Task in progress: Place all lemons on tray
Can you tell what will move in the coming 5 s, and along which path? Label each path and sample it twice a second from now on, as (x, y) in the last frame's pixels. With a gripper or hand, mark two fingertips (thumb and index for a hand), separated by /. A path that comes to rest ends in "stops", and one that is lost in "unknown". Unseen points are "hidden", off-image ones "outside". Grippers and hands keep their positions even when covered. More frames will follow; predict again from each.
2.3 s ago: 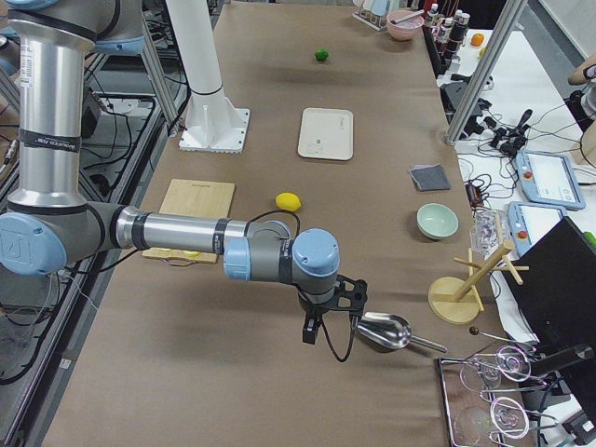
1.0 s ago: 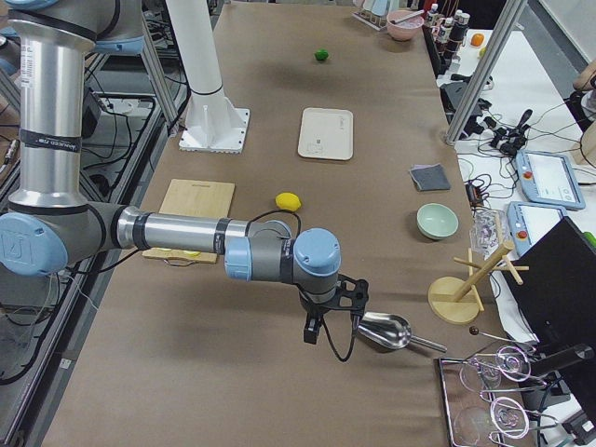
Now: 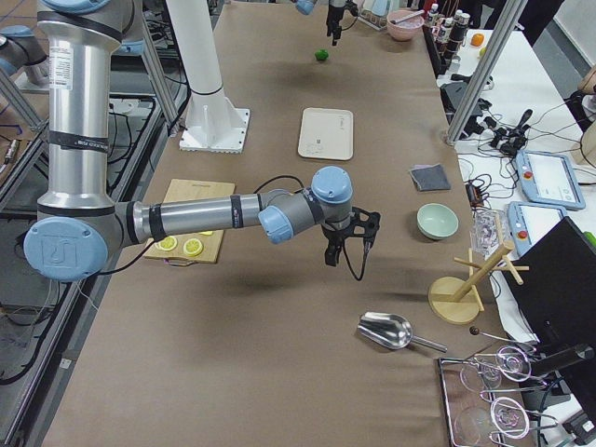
yellow lemon: hidden (288, 202) (288, 202) (288, 202) (288, 202) (289, 203) (290, 203) (290, 204) (306, 186) (323, 164) (333, 148)
green lime: (321, 55) (321, 55) (321, 55) (321, 55) (321, 55) (323, 45) (324, 34) (326, 24) (336, 13) (342, 27) (348, 50)
left gripper: (331, 266)/(332, 259) (310, 224)/(312, 217) (295, 207)/(299, 200) (285, 205)/(290, 197) (276, 206)/(282, 197) (276, 207)/(283, 197) (278, 208)/(284, 198) (279, 209)/(286, 199) (294, 191)/(300, 183) (313, 170)/(317, 161) (327, 154)/(328, 144)
right gripper: (334, 46)/(330, 37) (329, 51)/(326, 42) (326, 52)/(323, 44) (326, 55)/(321, 47) (325, 57)/(320, 51) (326, 48)/(322, 42) (328, 36)/(324, 31) (329, 25)/(326, 20) (339, 14)/(336, 9) (347, 28)/(342, 23) (353, 52)/(348, 46)
person's hand: outside outside outside outside outside outside outside (569, 82)/(570, 89) (549, 76)/(546, 81) (544, 76)/(541, 81) (545, 77)/(541, 82)

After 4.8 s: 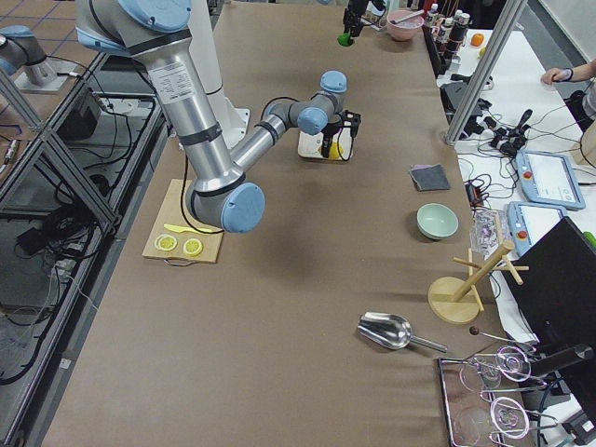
green lime: (346, 39) (352, 65) hidden hidden hidden (337, 117) stops
left gripper: (325, 157)/(327, 147) (329, 150)/(330, 139) (329, 148)/(330, 138) (330, 147)/(331, 137) (336, 149)/(336, 140) (343, 170)/(343, 162) (343, 217)/(343, 210) (342, 265)/(343, 258) (338, 292)/(339, 285) (331, 306)/(333, 299) (328, 314)/(329, 307)
right gripper: (350, 41)/(346, 35) (358, 67)/(352, 61) (359, 85)/(353, 80) (357, 101)/(352, 95) (351, 113)/(346, 106) (342, 109)/(337, 102) (341, 86)/(337, 78) (340, 62)/(337, 53) outside outside outside
person's hand: (545, 77)/(541, 82) (545, 76)/(541, 81) (545, 77)/(541, 81) (545, 77)/(541, 82) (545, 77)/(541, 82) (547, 75)/(543, 79) (553, 67)/(550, 72) (560, 59)/(557, 64) (565, 56)/(563, 61) (570, 57)/(568, 61) (573, 57)/(571, 61)

